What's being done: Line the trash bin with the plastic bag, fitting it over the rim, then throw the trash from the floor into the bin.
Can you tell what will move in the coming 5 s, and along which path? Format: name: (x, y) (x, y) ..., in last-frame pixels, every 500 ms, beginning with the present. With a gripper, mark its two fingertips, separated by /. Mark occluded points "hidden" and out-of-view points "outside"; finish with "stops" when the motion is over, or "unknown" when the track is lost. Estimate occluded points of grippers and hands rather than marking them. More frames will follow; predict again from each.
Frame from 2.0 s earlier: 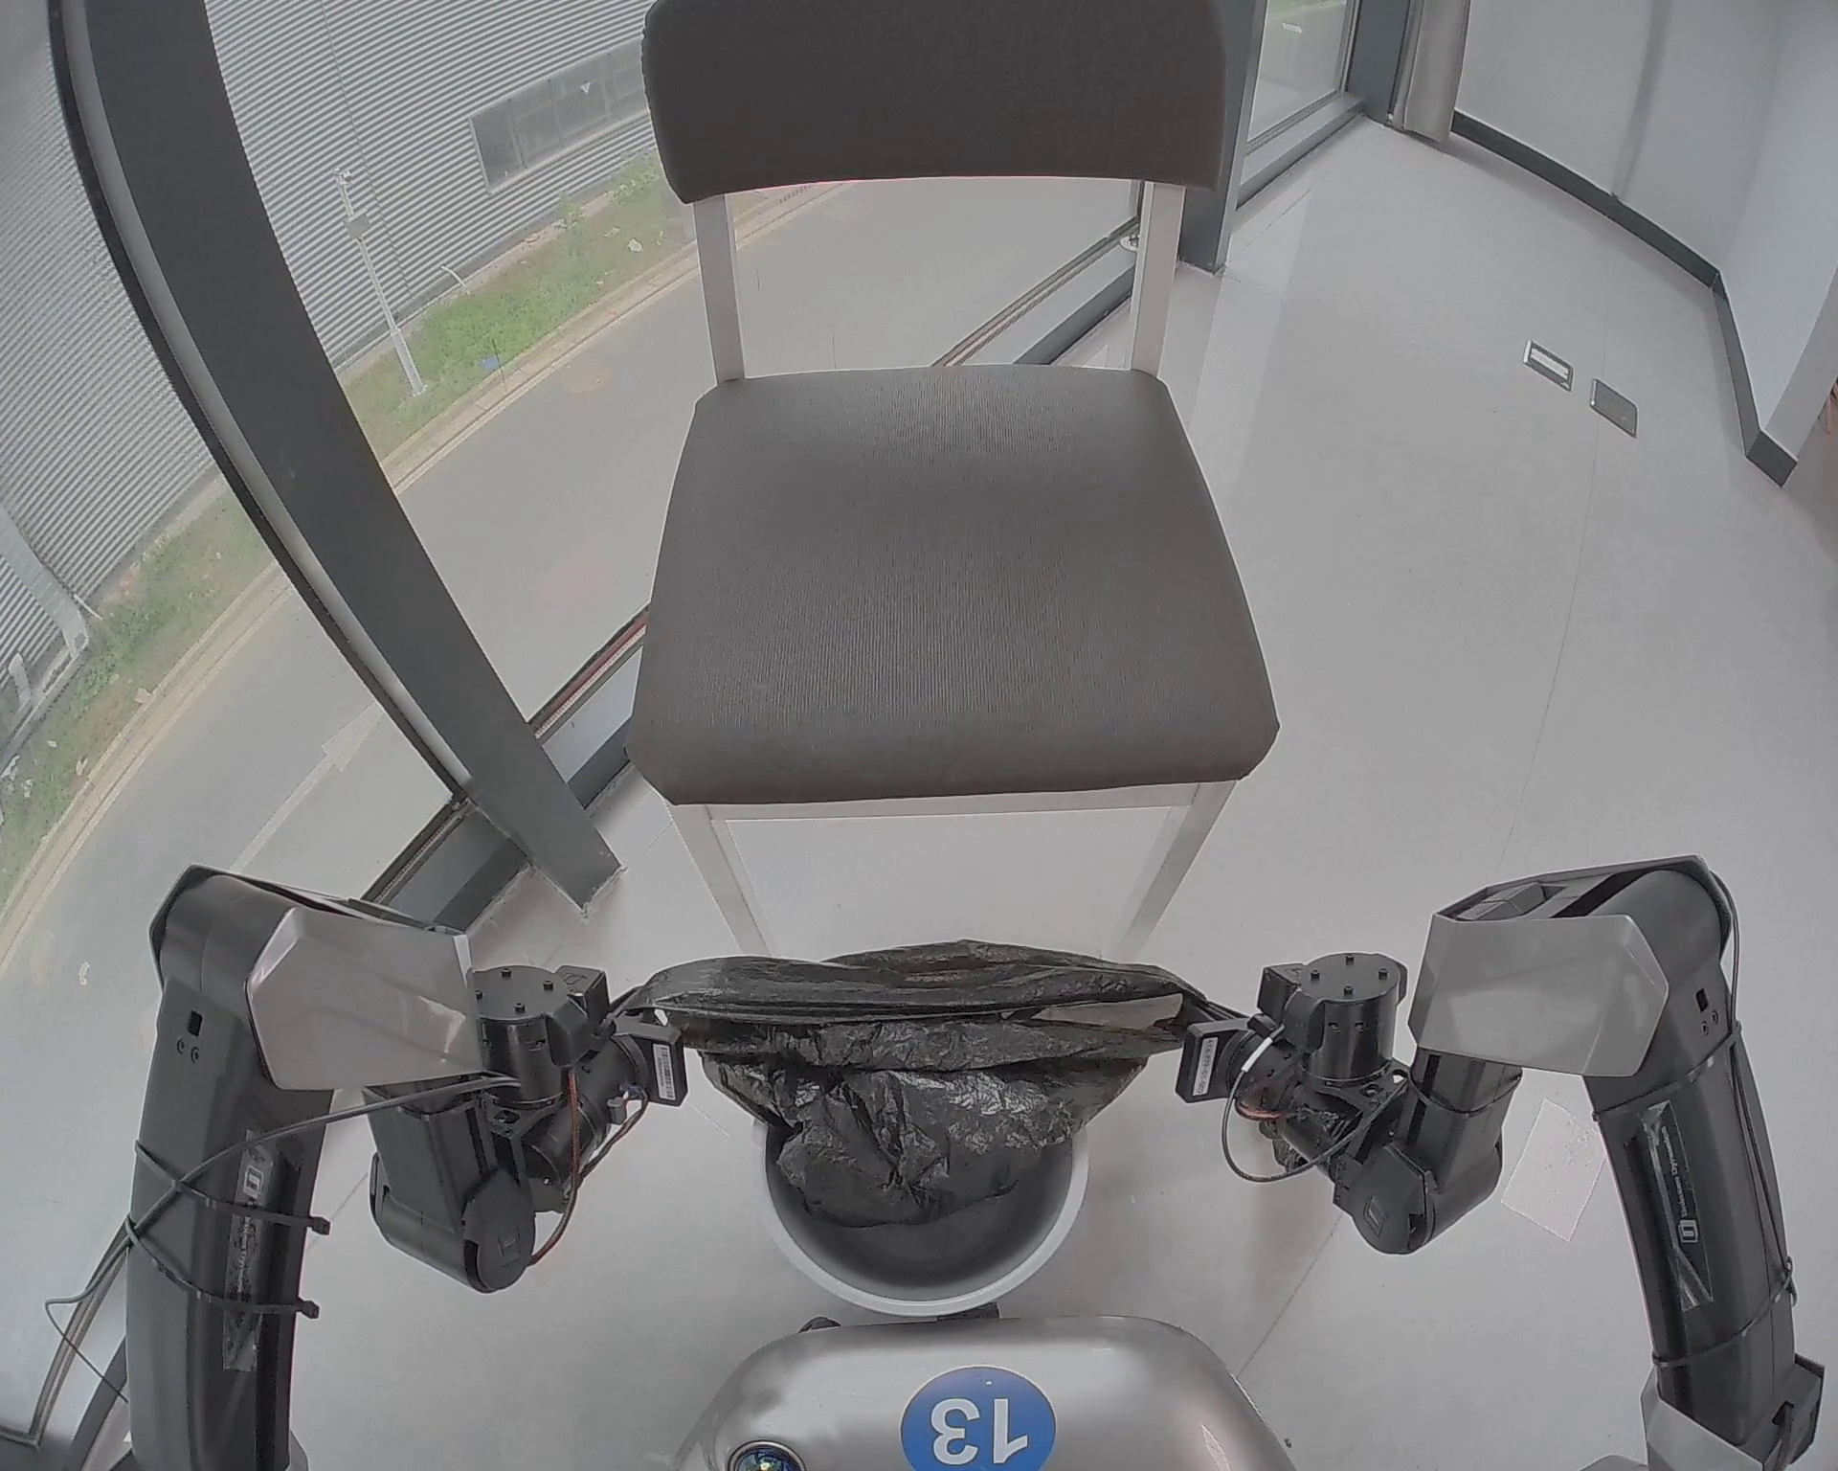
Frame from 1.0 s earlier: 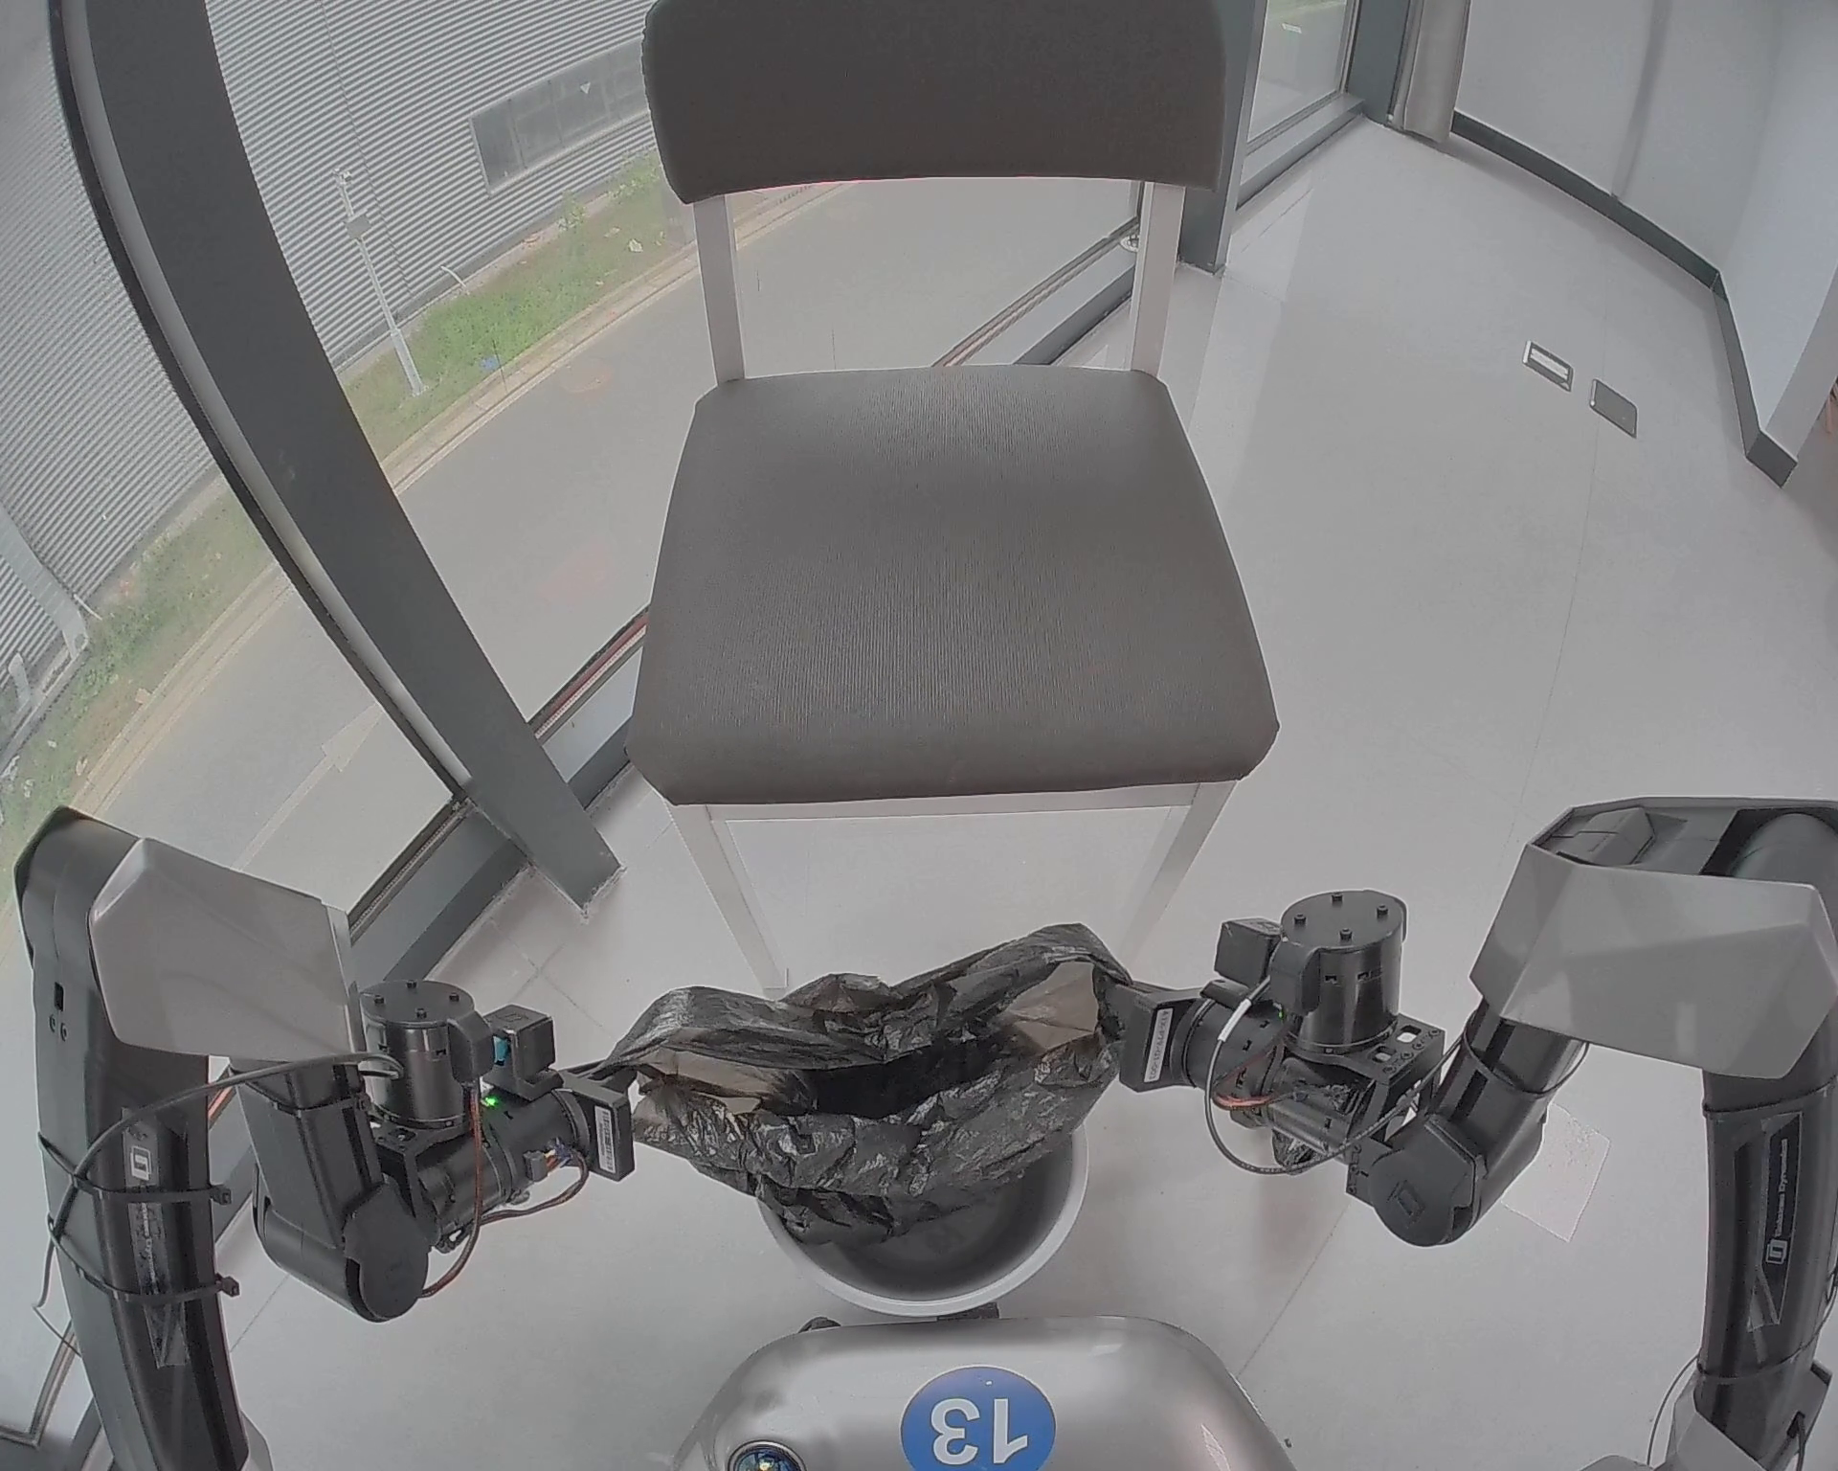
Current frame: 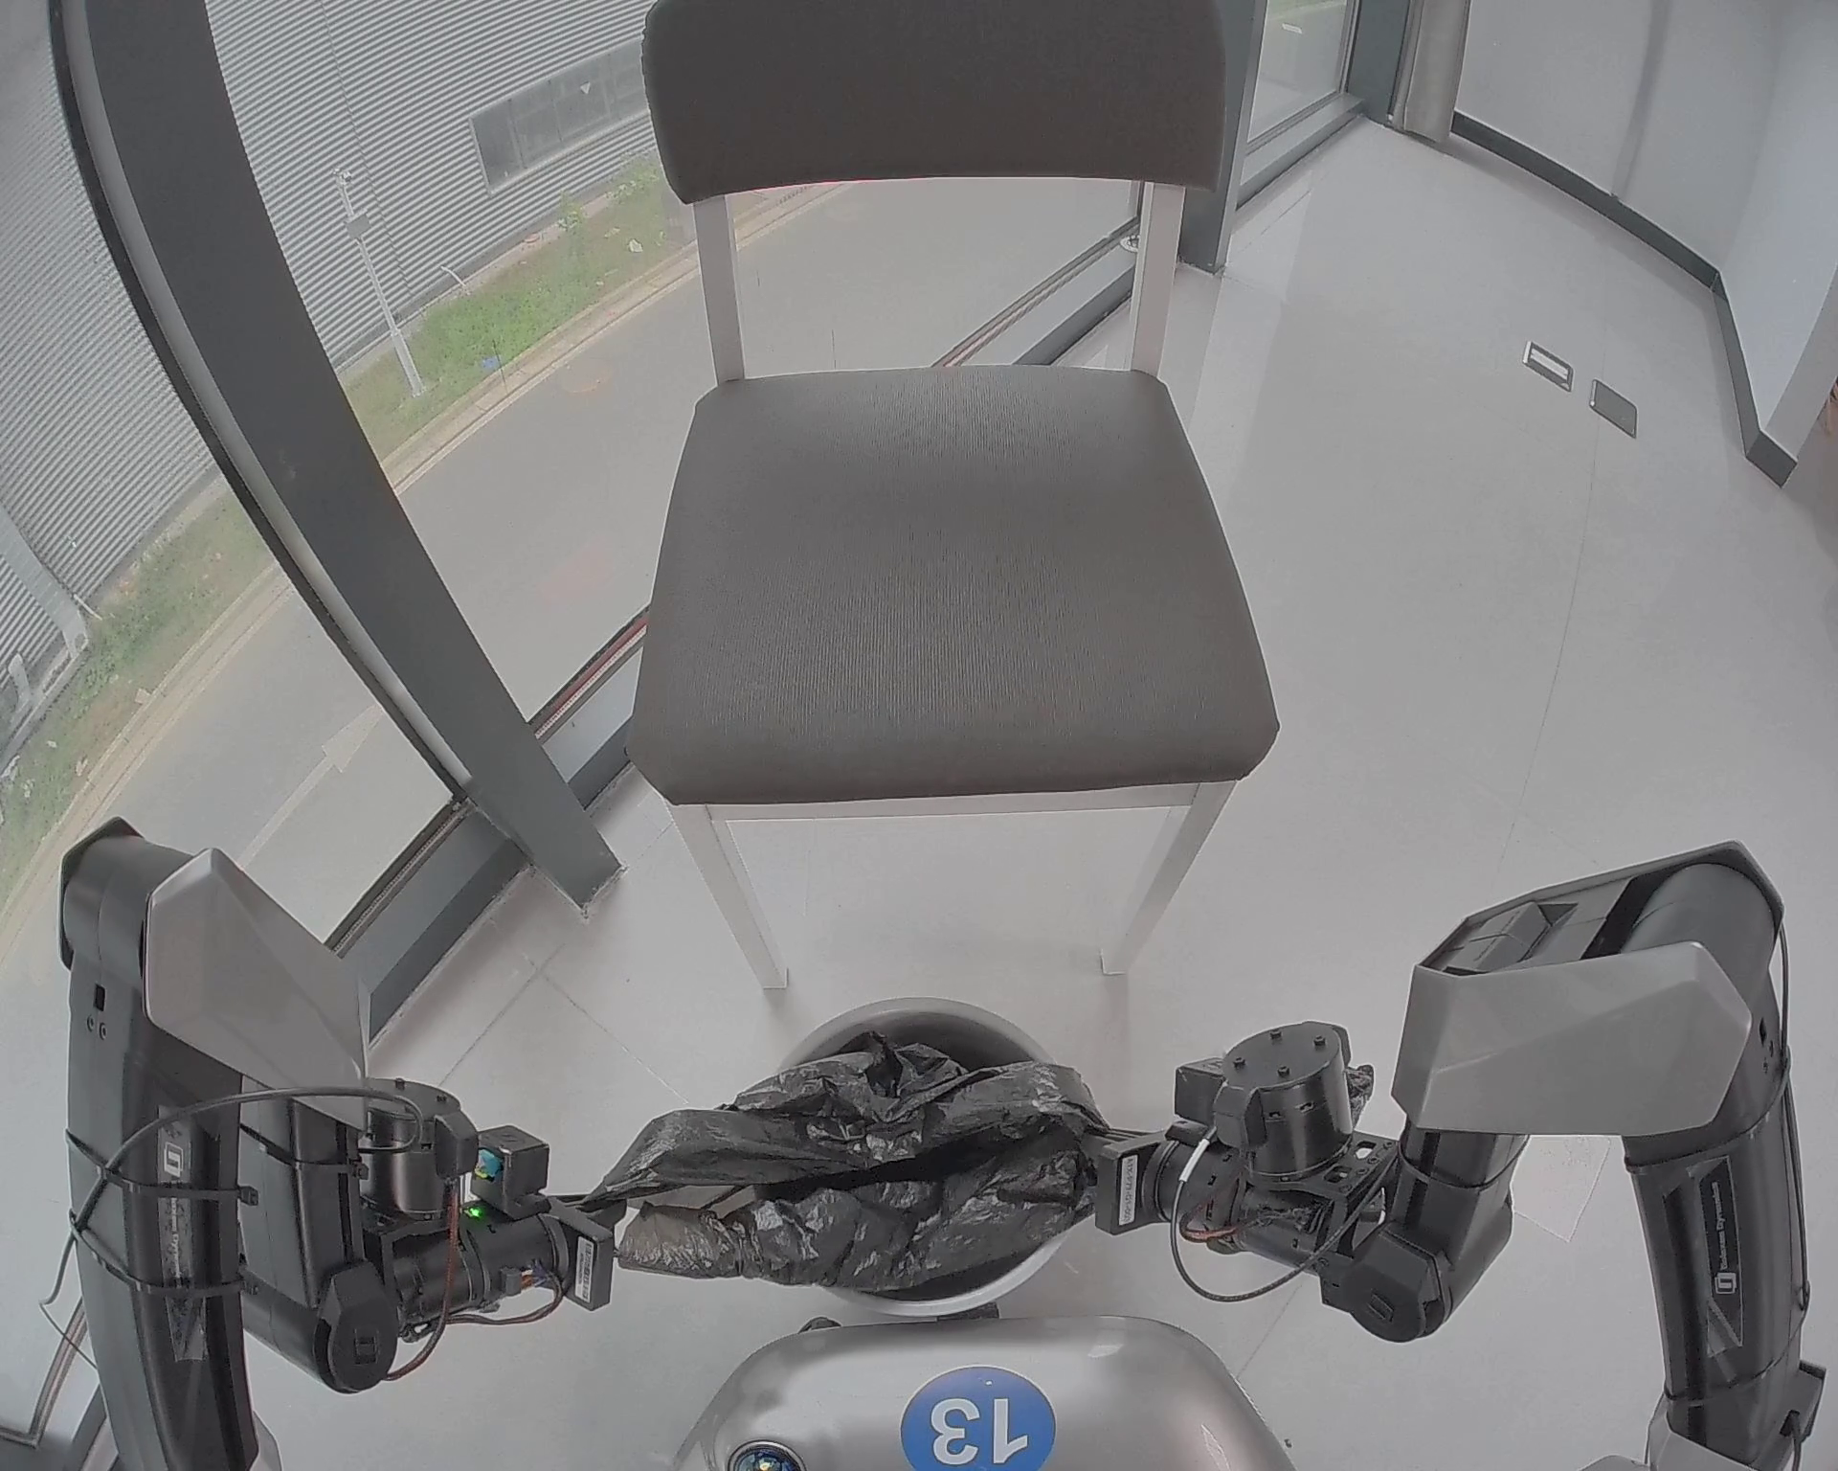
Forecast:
black plastic bin bag: (867, 1172) (867, 1204) (873, 1221) (903, 1216) (933, 1210) (948, 1189) (936, 1165) (935, 1156) stops
robot's left gripper: (625, 1205)/(630, 1208) (629, 1230)/(635, 1233) (650, 1251)/(654, 1254) (672, 1251)/(677, 1254) (717, 1192)/(722, 1195) (733, 1118)/(738, 1121) (727, 1083)/(733, 1085) (732, 1051)/(737, 1052) (740, 1021)/(745, 1022) (714, 981)/(793, 999) (672, 977)/(790, 1000)
robot's right gripper: (1089, 1134)/(1094, 1133) (1096, 1179)/(1101, 1177) (1098, 1230)/(1103, 1228) (1105, 1254)/(1110, 1252) (1178, 1222)/(1183, 1221) (1202, 1176)/(1207, 1174) (1200, 1101)/(1205, 1100) (1194, 1046)/(1199, 1045) (1198, 1025)/(1203, 1025) (1166, 1033)/(1238, 1025) (1096, 1050)/(1208, 1017)

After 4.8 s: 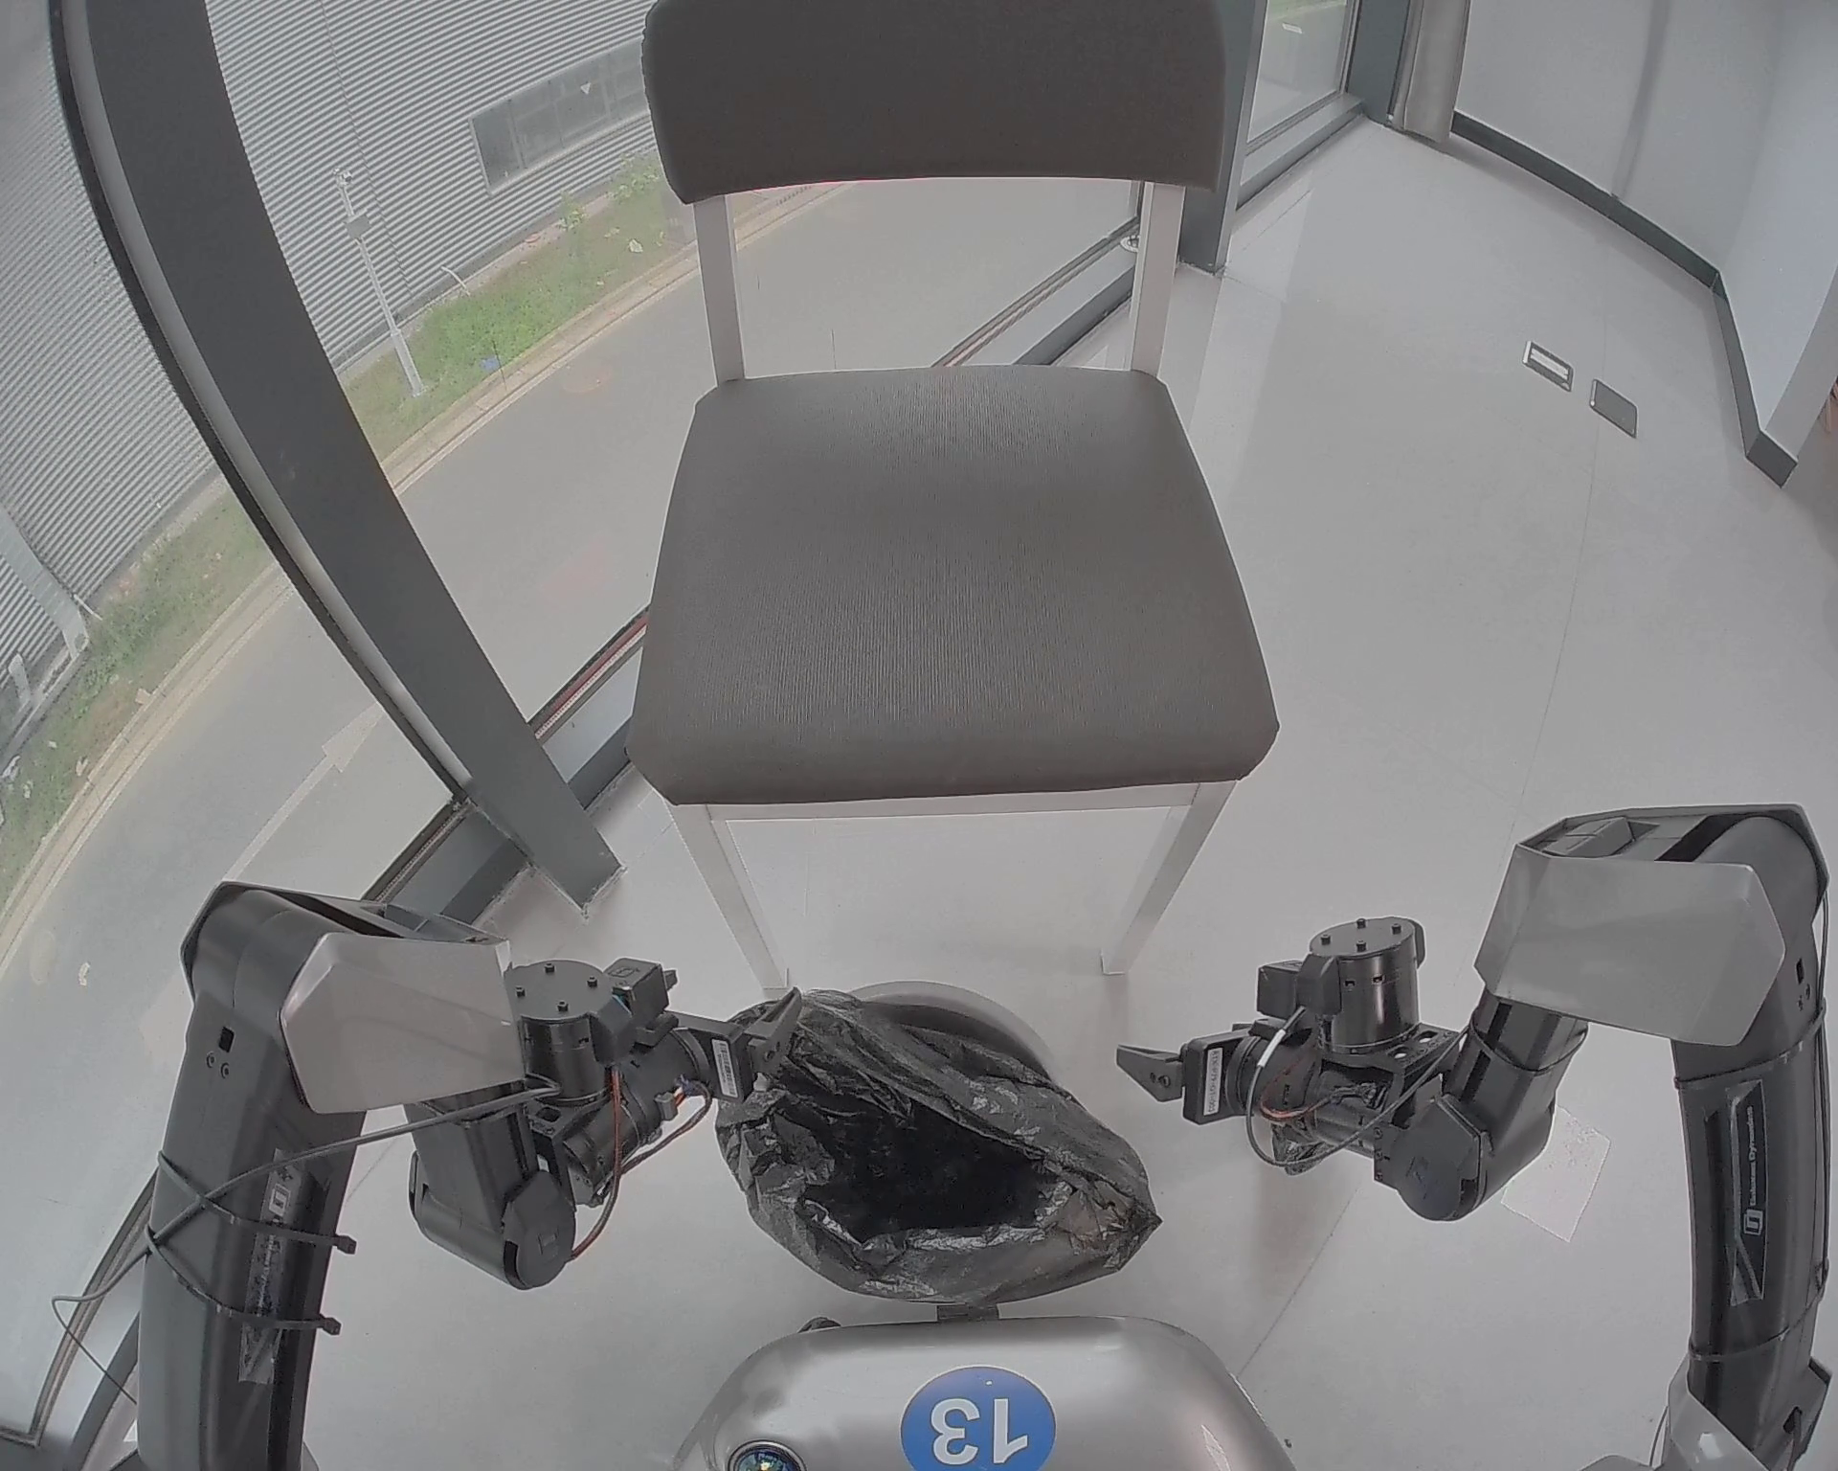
robot's left gripper: (683, 976)/(801, 1000) (650, 983)/(769, 1004) (620, 996)/(743, 1017) (615, 995)/(740, 1017) (613, 993)/(739, 1015) (614, 992)/(740, 1014) (612, 992)/(737, 1014) (614, 991)/(740, 1013) (613, 990)/(738, 1011) (617, 991)/(744, 1014) (635, 1044)/(770, 1083)
robot's right gripper: (1127, 1046)/(1236, 1030) (1081, 1068)/(1184, 990) (953, 992)/(1048, 893) (820, 1029)/(920, 937) (853, 1102)/(943, 1014) (881, 1094)/(948, 1027) (933, 1044)/(936, 1040) (1021, 938)/(1025, 935) (958, 935)/(1045, 865) (999, 1014)/(1098, 935) (1152, 1128)/(1262, 1051)

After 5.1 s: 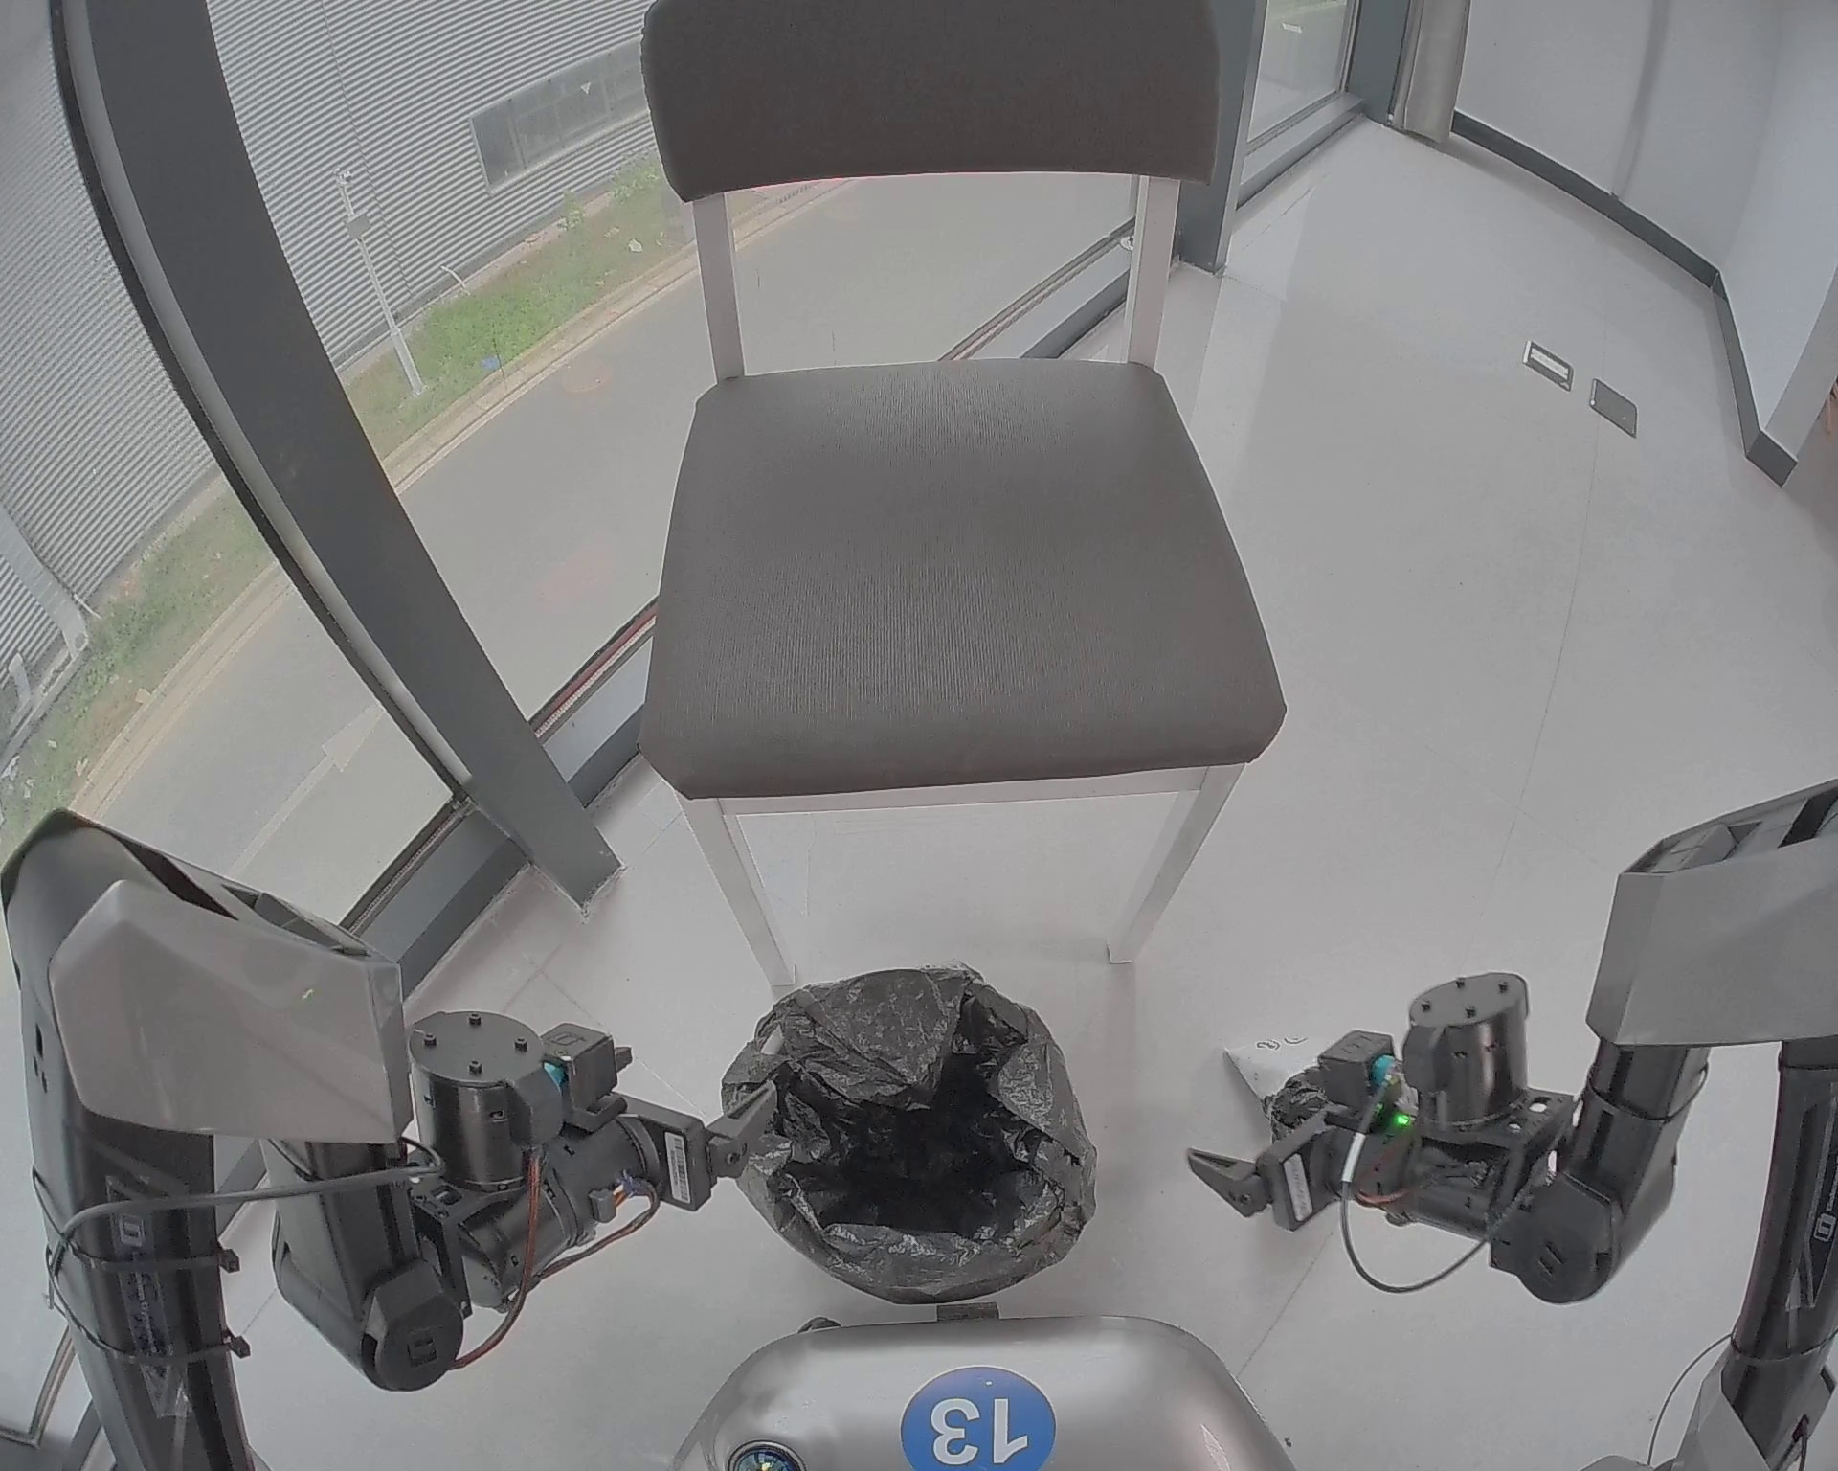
robot's left gripper: (637, 1057)/(774, 1099) (634, 1101)/(778, 1160) (650, 1093)/(795, 1154) (670, 1089)/(815, 1148) (674, 1104)/(817, 1164) (677, 1108)/(820, 1167) (675, 1110)/(818, 1168) (674, 1110)/(816, 1168) (675, 1118)/(816, 1177) (676, 1128)/(818, 1189) (675, 1133)/(817, 1195)
robot's right gripper: (1196, 1149)/(1309, 1076) (1391, 1198)/(1502, 1166) (1397, 1153)/(1500, 1136) (1362, 1099)/(1460, 1085) (1354, 1138)/(1448, 1118) (1361, 1123)/(1455, 1101) (1362, 1071)/(1455, 1049) (1350, 1087)/(1442, 1067) (1350, 1091)/(1441, 1071) (1351, 1085)/(1442, 1065) (1357, 1070)/(1449, 1049)

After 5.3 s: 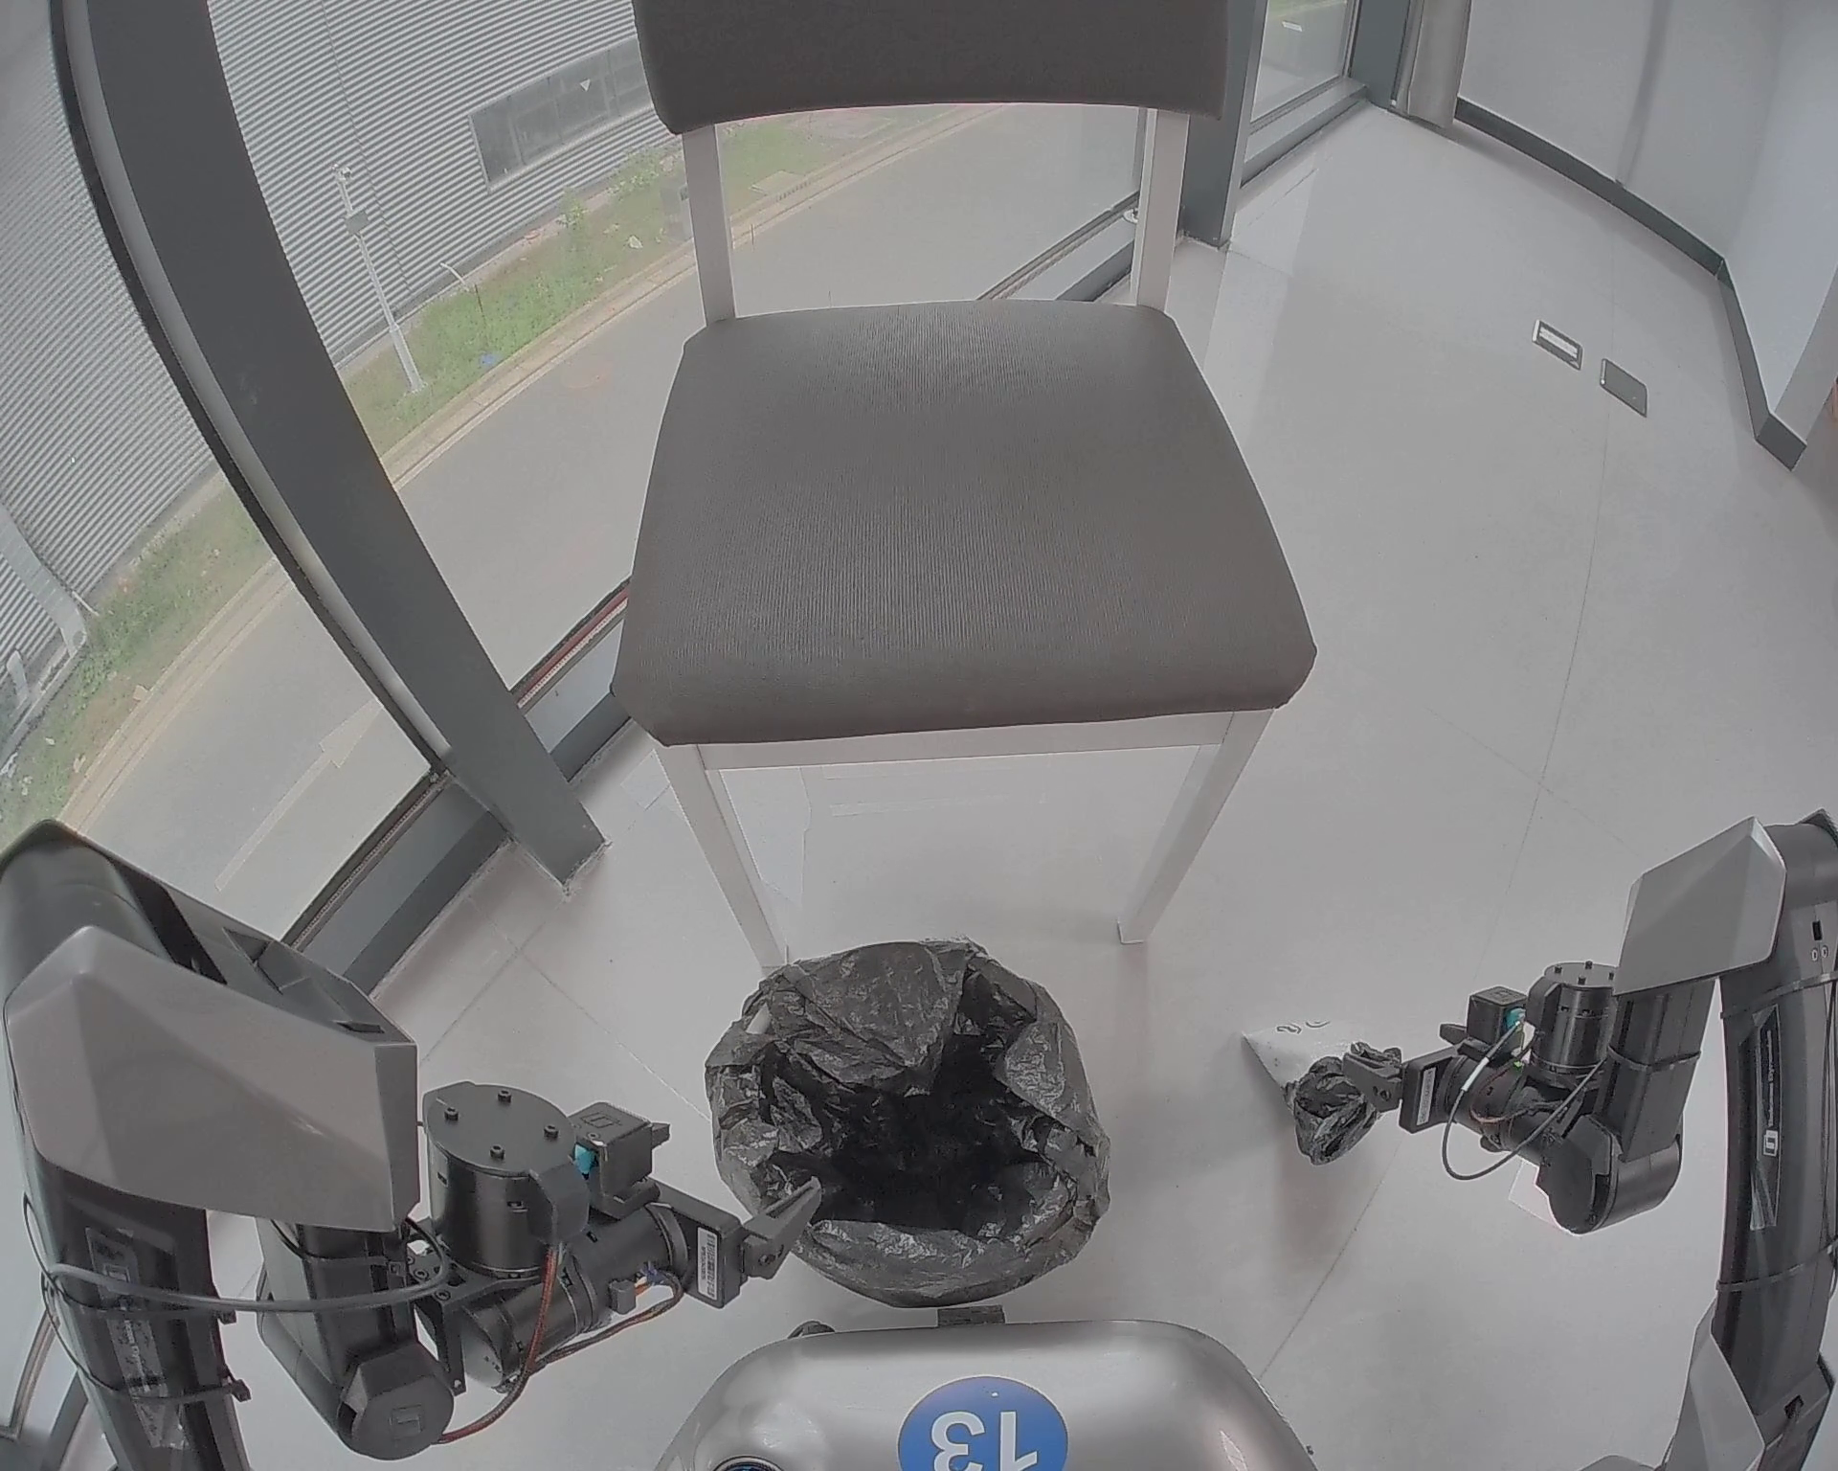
black plastic bin bag: (908, 1123) (908, 1126) (908, 1129) (908, 1086) (908, 1041) stops
crumpled black and white wrapper: (1324, 1089) (1323, 1093) (1321, 1097) (1315, 1060) (1310, 1022) (1310, 1017) (1310, 1017) (1323, 1002) stops
robot's left gripper: (674, 1135)/(816, 1197) (680, 1138)/(822, 1202) (679, 1144)/(820, 1207) (698, 1153)/(840, 1221) (696, 1150)/(838, 1218) (684, 1145)/(830, 1211) (649, 1143)/(809, 1191) (651, 1122)/(813, 1162) (606, 1054)/(777, 1080) (601, 1047)/(776, 1074) (591, 1070)/(765, 1100)
robot's right gripper: (1355, 1057)/(1447, 1034) (1355, 1063)/(1446, 1038) (1348, 1074)/(1438, 1052) (1348, 1082)/(1437, 1061) (1354, 1067)/(1444, 1047) (1361, 1055)/(1450, 1036) (1361, 1054)/(1450, 1034) (1359, 1048)/(1447, 1028) (1356, 1025)/(1445, 1004) (1322, 1041)/(1411, 1013) (1300, 1016)/(1391, 982)

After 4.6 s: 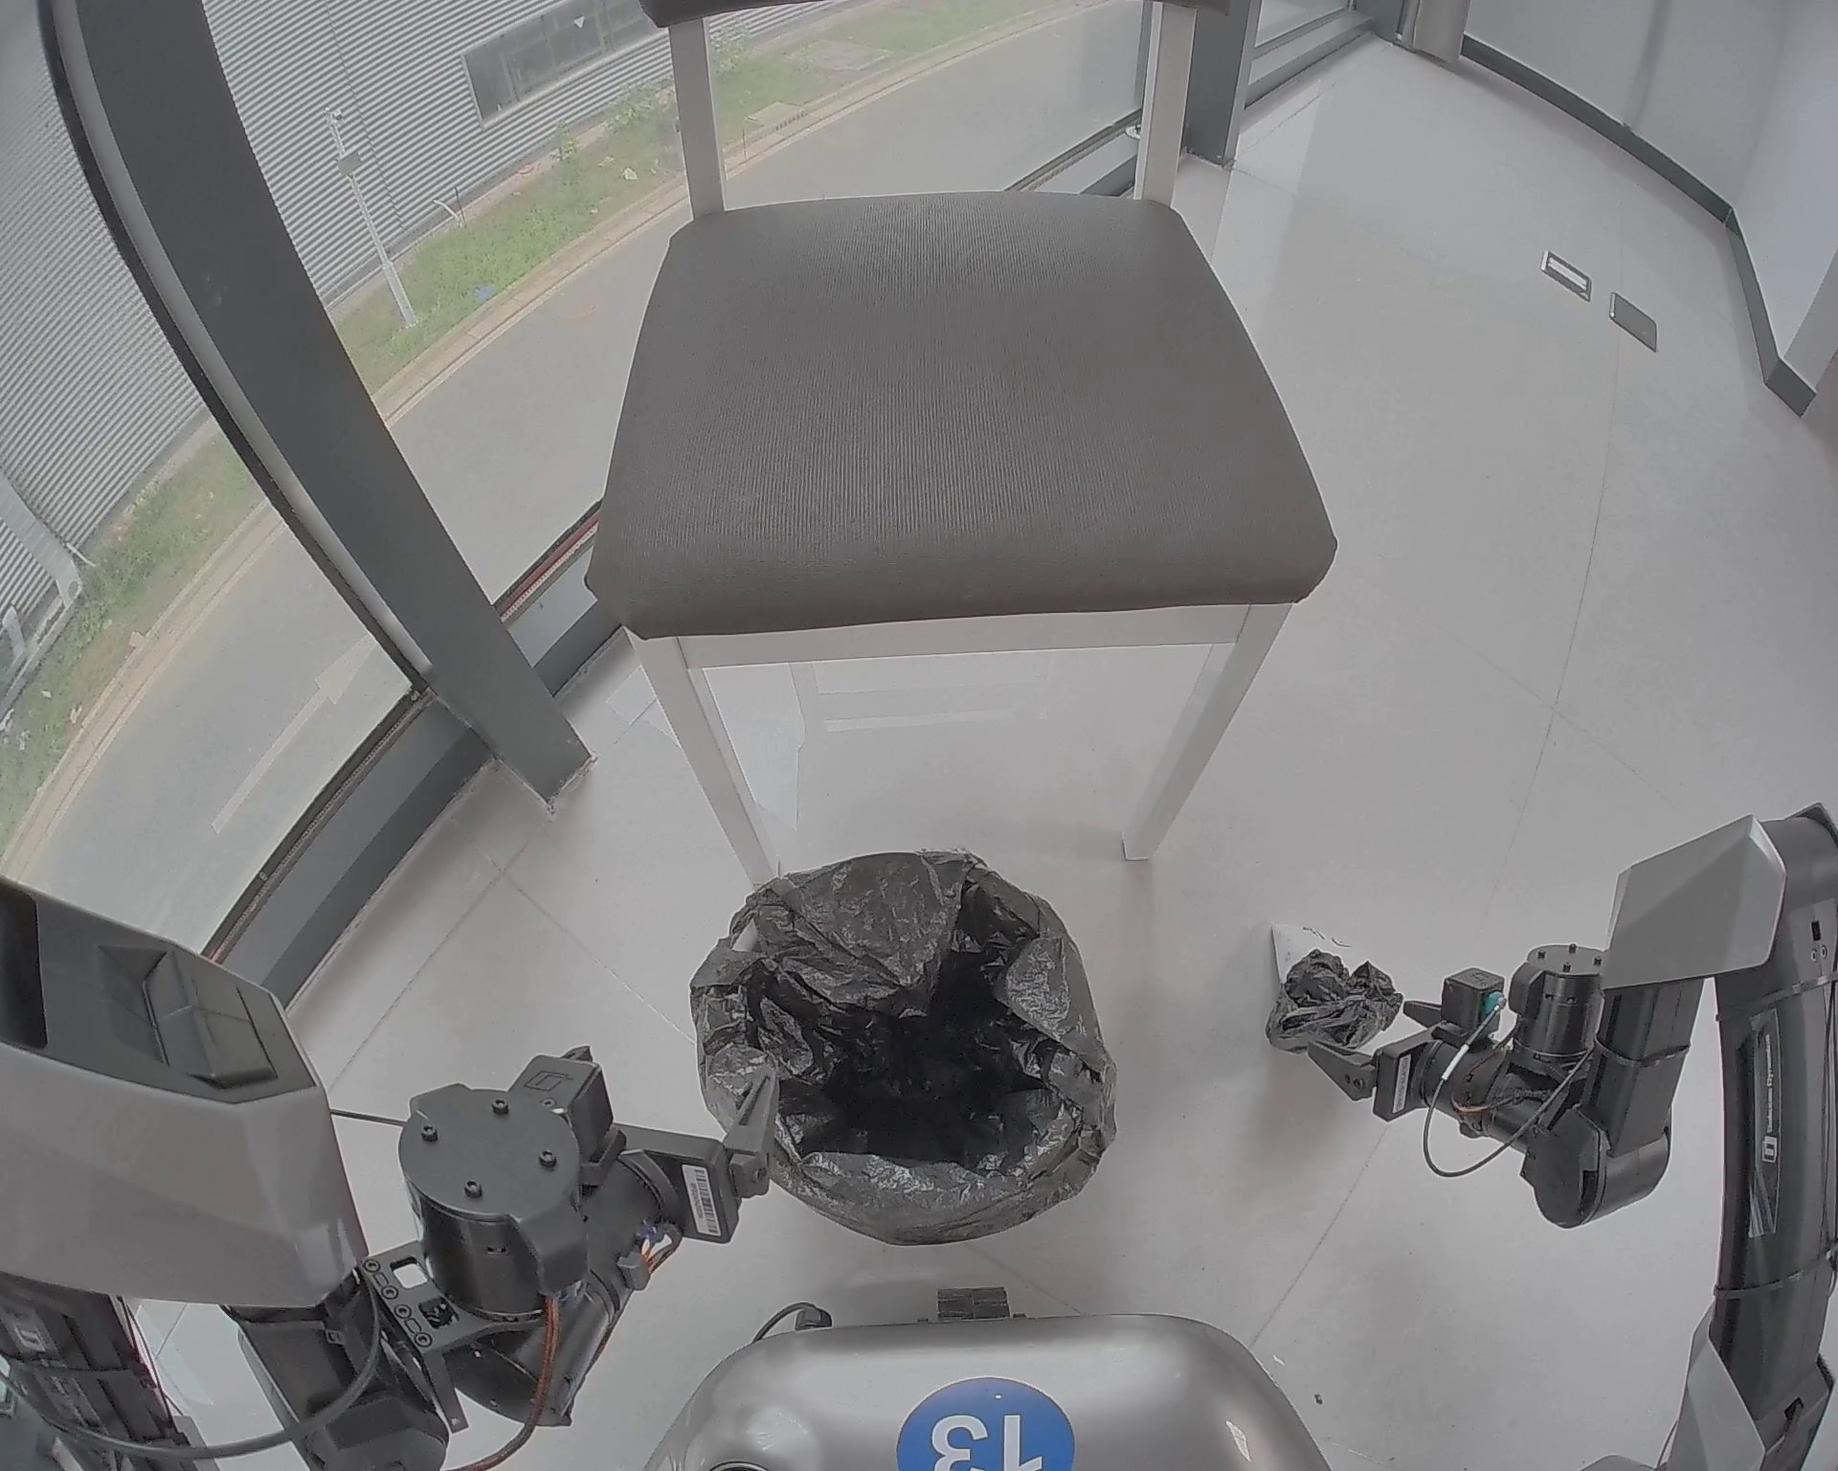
crumpled black and white wrapper: (1330, 991) (1335, 994) (1339, 999) (1338, 1008) (1333, 1014) (1324, 1020) (1336, 1001) (1306, 962) (1253, 917) (1174, 884) (1058, 880)
robot's left gripper: (598, 1057)/(773, 1085) (589, 1070)/(763, 1099) (586, 1072)/(759, 1101) (586, 1075)/(759, 1104) (584, 1076)/(756, 1105) (587, 1084)/(758, 1113) (596, 1098)/(768, 1130) (567, 1106)/(739, 1137) (514, 1086)/(687, 1112) stops
robot's right gripper: (1316, 1043)/(1406, 1013) (1297, 1012)/(1388, 979) (1291, 994)/(1379, 965) (1309, 1016)/(1375, 996) (1346, 1014)/(1350, 1013) (1361, 1000)/(1365, 998) (1376, 986)/(1380, 984) (1344, 936)/(1348, 934) (1298, 878)/(1302, 875) (1210, 830)/(1215, 825) (1083, 800)/(1089, 794)

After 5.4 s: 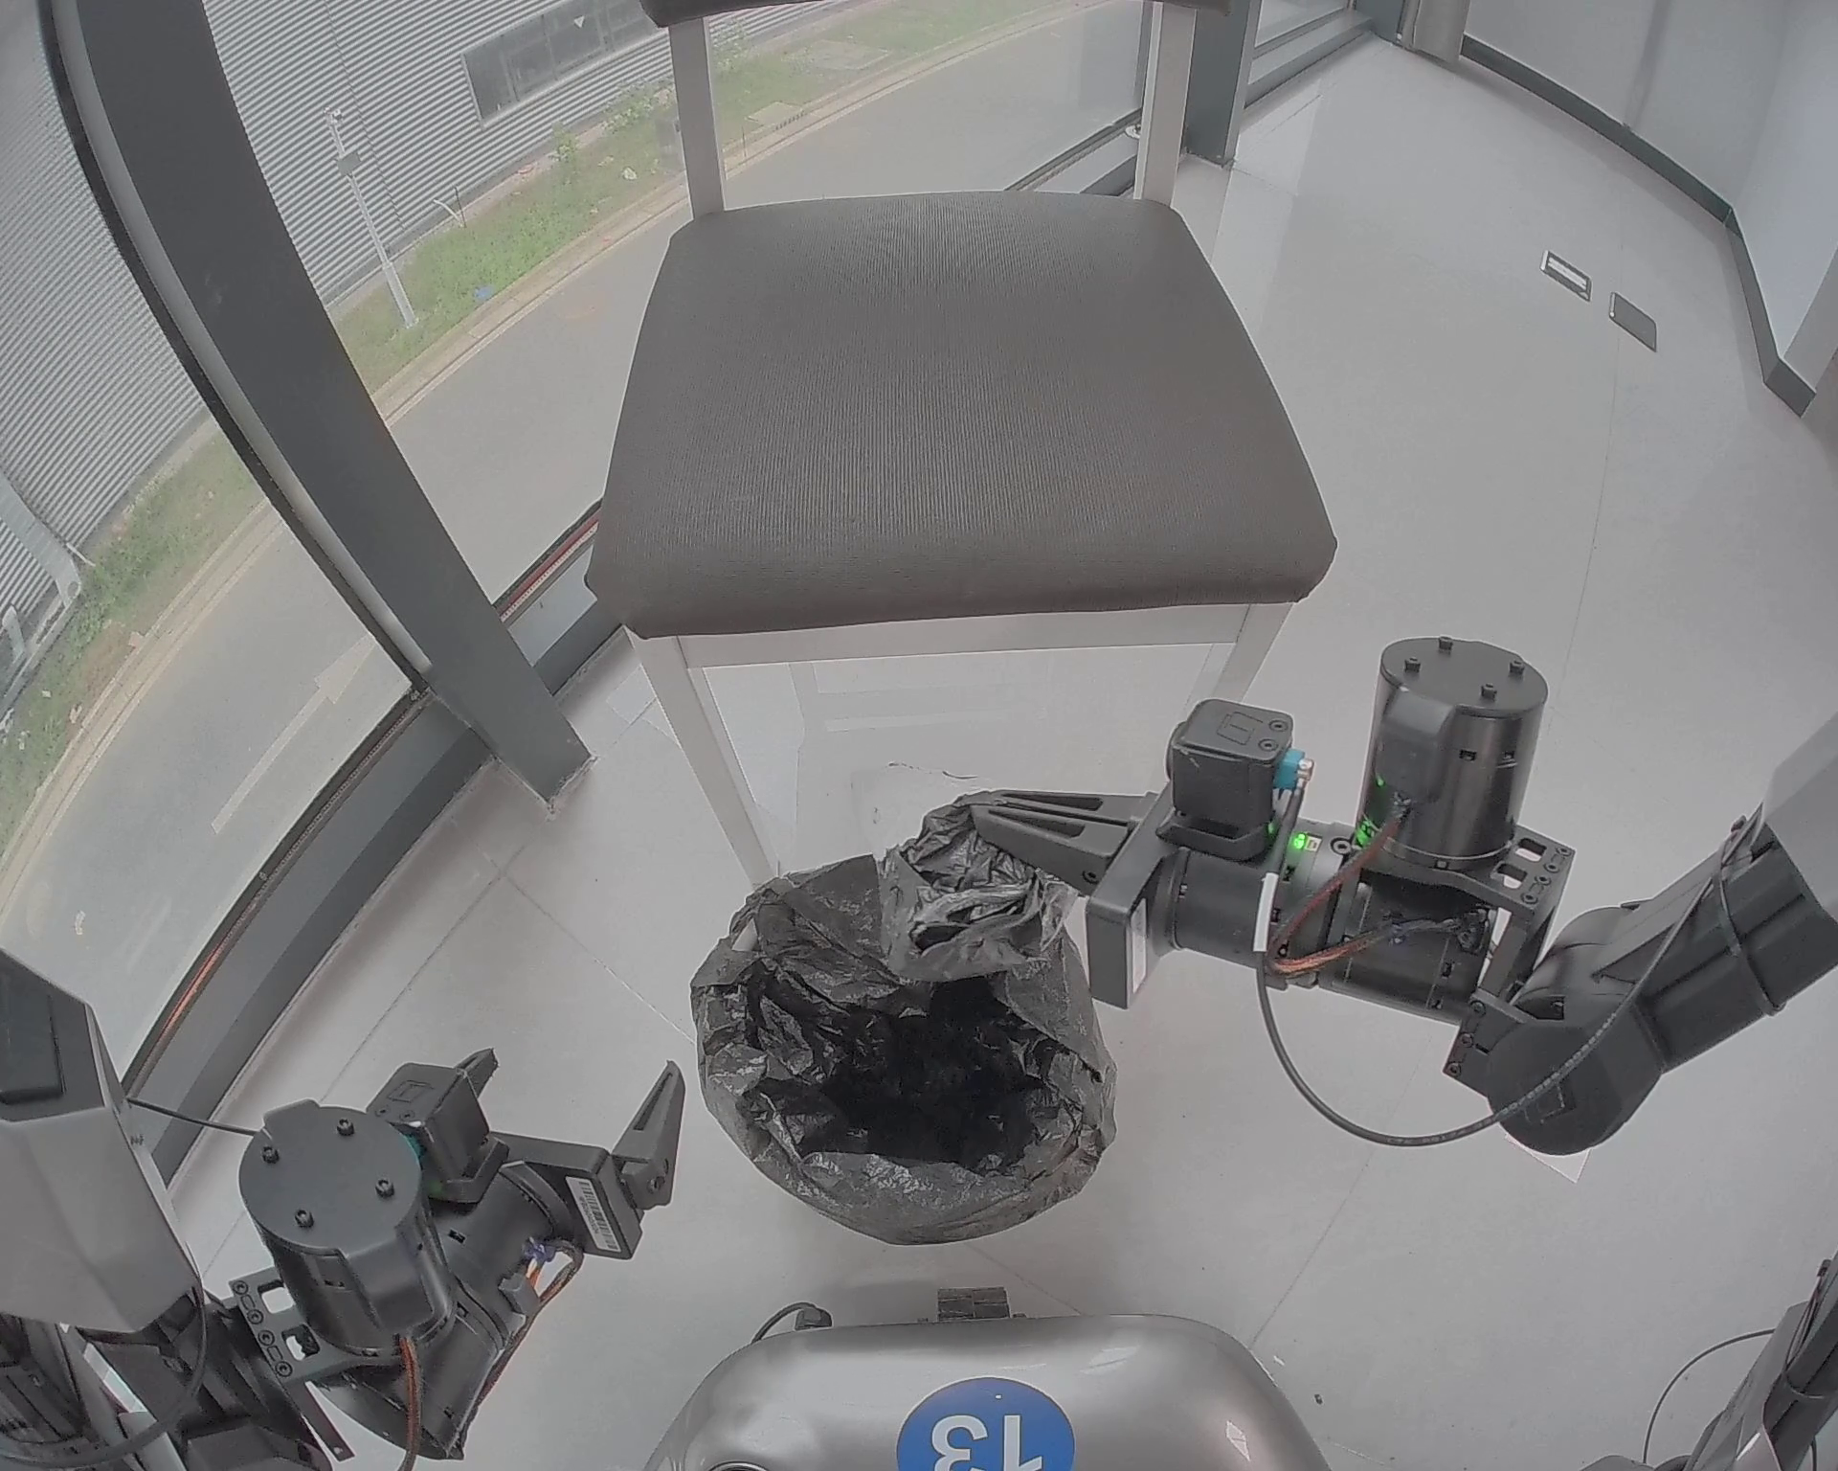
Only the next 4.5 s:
crumpled black and white wrapper: (965, 876) (868, 913) (896, 1007) (903, 1029) (895, 1030) (879, 1034) stops
robot's left gripper: (501, 1060)/(679, 1082) (519, 1076)/(698, 1096) (517, 1077)/(696, 1097) (510, 1071)/(690, 1090) (412, 962)/(608, 1008) (183, 913)/(366, 972) (5, 1007)/(140, 1031) outside/(55, 1136) outside/(17, 1170) (38, 1225)/(147, 1244)
robot's right gripper: (980, 810)/(986, 804) (876, 847)/(881, 840) (802, 957)/(918, 815) (850, 913)/(967, 782) (1260, 736)/(1378, 689) (1573, 807)/(1680, 758) (1744, 1070)/outside (1675, 1313)/(1767, 1189) (1684, 1317)/(1785, 1180) (1681, 1318)/(1792, 1174)

